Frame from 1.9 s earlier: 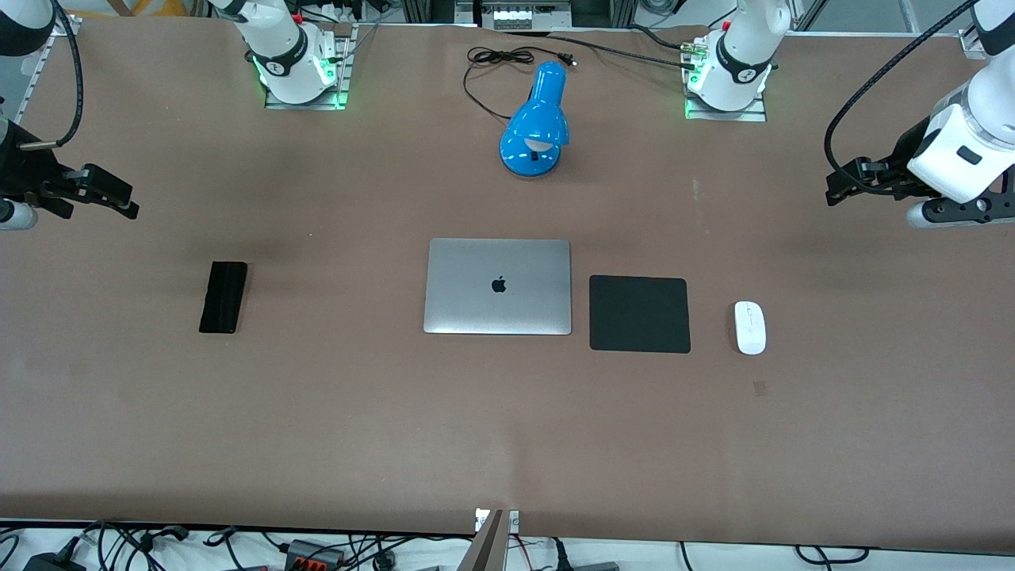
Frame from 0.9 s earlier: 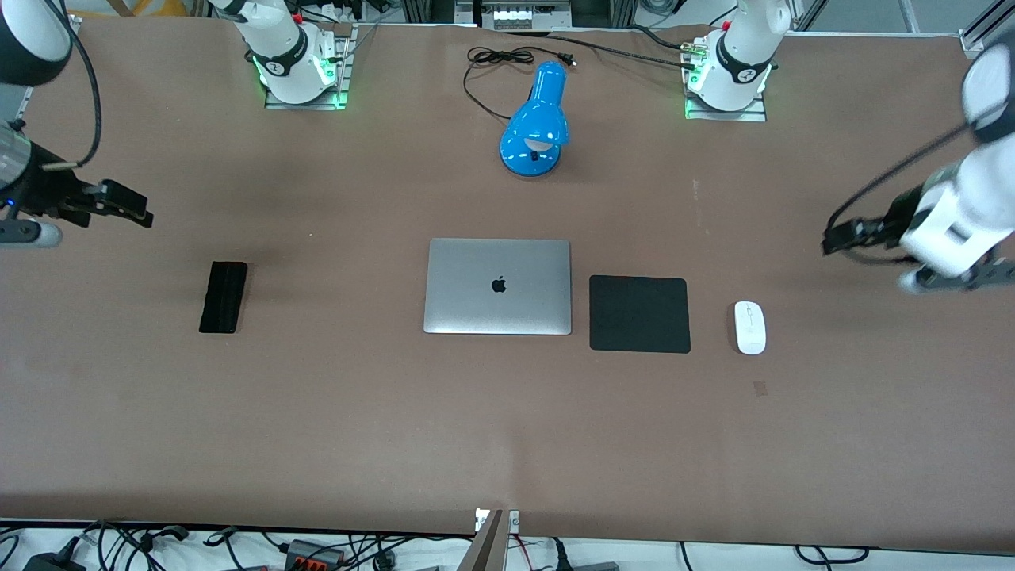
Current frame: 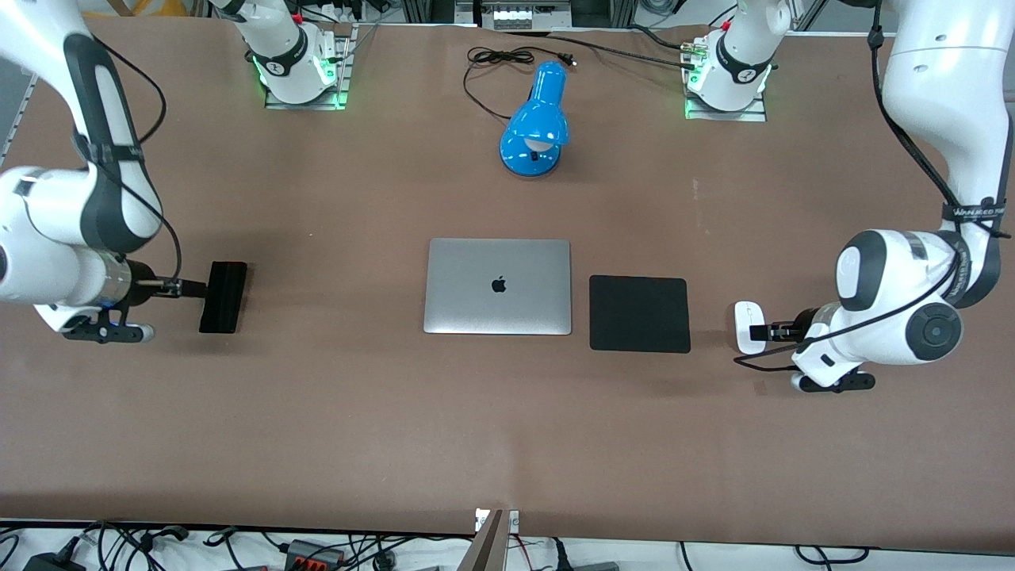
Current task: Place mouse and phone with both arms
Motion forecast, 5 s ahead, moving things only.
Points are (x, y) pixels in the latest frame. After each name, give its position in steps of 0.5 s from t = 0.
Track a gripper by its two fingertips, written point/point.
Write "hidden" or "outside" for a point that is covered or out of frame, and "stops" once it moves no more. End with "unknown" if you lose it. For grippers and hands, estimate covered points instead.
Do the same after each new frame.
black phone: (224, 297) (224, 297) (224, 297) (224, 297) (224, 296) (226, 296) (230, 295) (275, 302) (356, 299) (389, 296) (393, 294)
white computer mouse: (750, 327) (750, 327) (750, 327) (750, 327) (750, 327) (750, 327) (750, 327) (750, 327) (745, 324) (705, 312) (660, 310)
robot's left gripper: (753, 332)/(796, 330) (737, 337)/(779, 340) (731, 336)/(773, 340) (732, 334)/(774, 337) (732, 334)/(774, 337) (728, 337)/(768, 340) (725, 336)/(765, 339) (728, 336)/(763, 339) (732, 336)/(758, 338) (676, 320)/(703, 322) (637, 318)/(663, 319)
robot's right gripper: (157, 289)/(202, 292) (180, 291)/(221, 295) (195, 291)/(234, 295) (202, 290)/(240, 293) (205, 288)/(243, 292) (210, 289)/(242, 292) (214, 286)/(246, 288) (258, 296)/(293, 294) (337, 295)/(371, 294) (375, 288)/(408, 289) (375, 286)/(407, 287)

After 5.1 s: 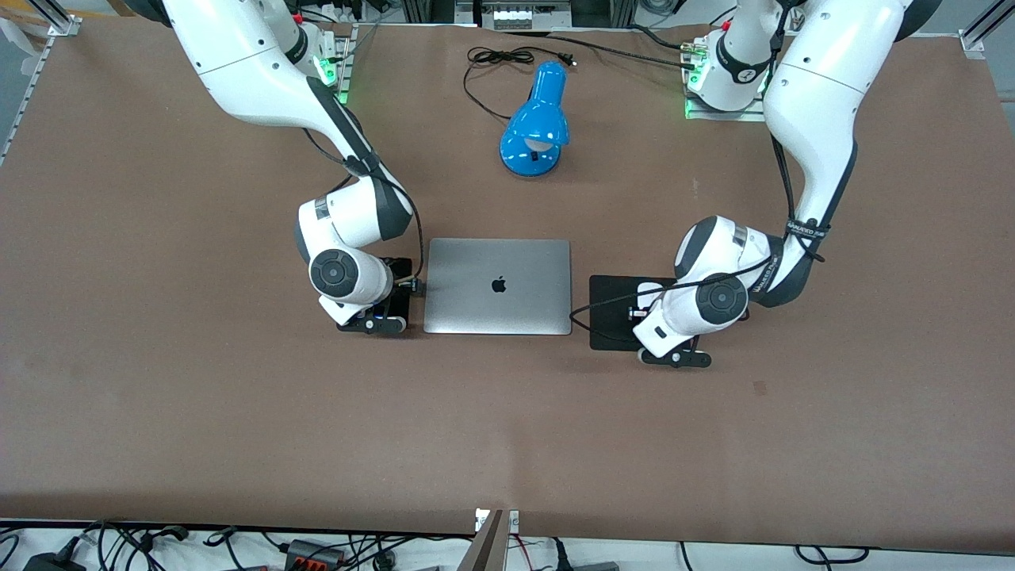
robot's left gripper: (634, 319)/(661, 320) (629, 320)/(660, 324) (653, 321)/(697, 323) (773, 295)/(825, 291) (819, 219)/(875, 215) (814, 220)/(871, 217) (823, 219)/(881, 216) (824, 220)/(883, 217) (824, 215)/(883, 213) (831, 213)/(890, 210) (843, 210)/(904, 206)
robot's right gripper: (375, 286)/(408, 287) (374, 287)/(407, 286) (374, 285)/(407, 284) (367, 290)/(408, 290) (315, 287)/(362, 290) (206, 286)/(257, 295) (116, 289)/(171, 295) (54, 276)/(115, 280) (68, 249)/(127, 252) (83, 218)/(142, 219) (79, 215)/(138, 216)

